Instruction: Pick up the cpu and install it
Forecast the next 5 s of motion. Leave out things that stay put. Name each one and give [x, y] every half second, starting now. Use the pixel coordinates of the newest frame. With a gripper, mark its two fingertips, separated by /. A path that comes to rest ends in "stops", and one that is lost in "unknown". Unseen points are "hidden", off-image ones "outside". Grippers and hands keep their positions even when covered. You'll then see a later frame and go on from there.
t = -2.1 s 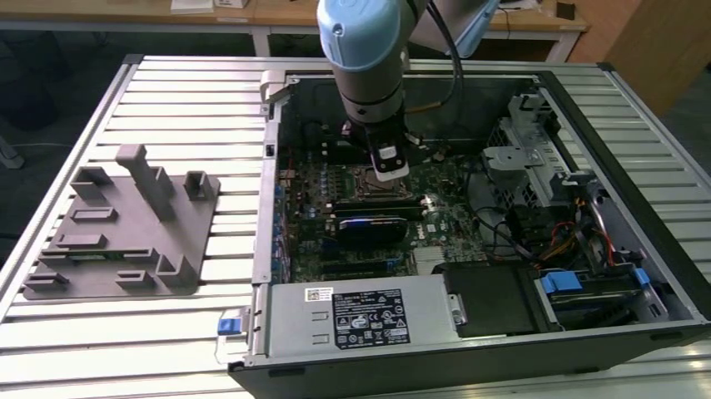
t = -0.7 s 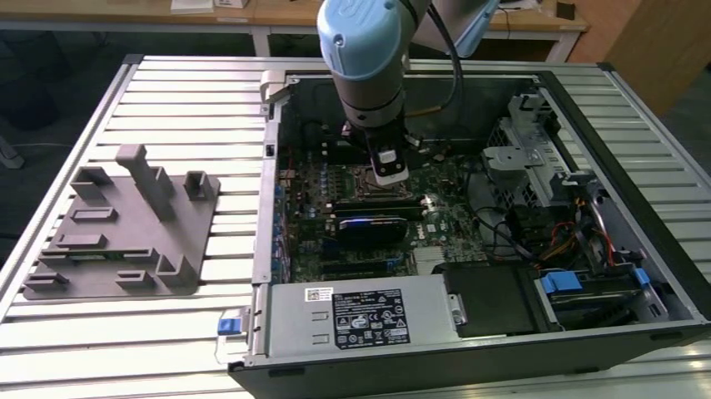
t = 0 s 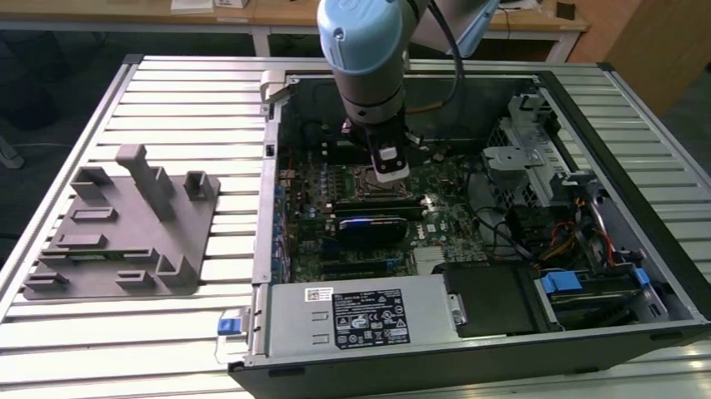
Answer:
gripper: [385, 158]/[385, 158] [386, 156]/[385, 155] [386, 161]/[386, 161] [387, 166]/[387, 166] [388, 172]/[388, 172] stops

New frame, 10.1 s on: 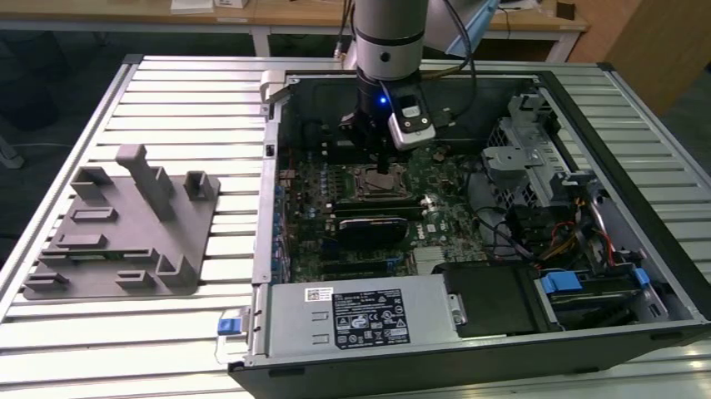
gripper: [382, 170]/[382, 170] [383, 169]/[382, 169] [383, 169]/[382, 169] [383, 169]/[382, 169] [383, 170]/[382, 170] [383, 174]/[383, 174] [384, 179]/[383, 179] [384, 182]/[384, 182] [385, 185]/[384, 185] stops

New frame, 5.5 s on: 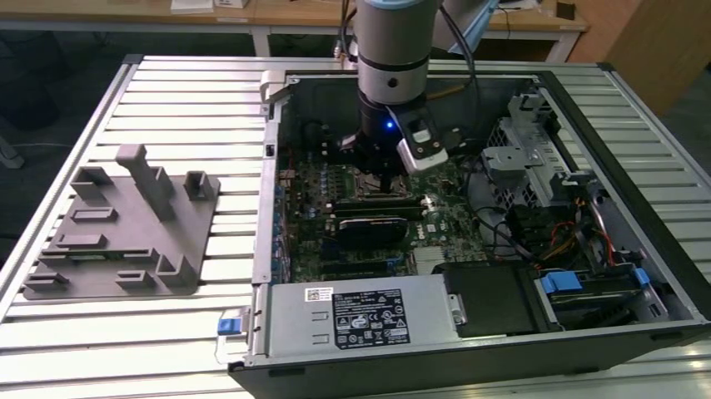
gripper: [384, 189]/[384, 189] [383, 189]/[383, 189] [383, 190]/[383, 190] [381, 190]/[381, 190] [378, 191]/[378, 191] [378, 191]/[378, 191] [377, 191]/[377, 191] [376, 193]/[376, 193] [374, 196]/[374, 196] [371, 194]/[371, 194] [368, 193]/[367, 193]

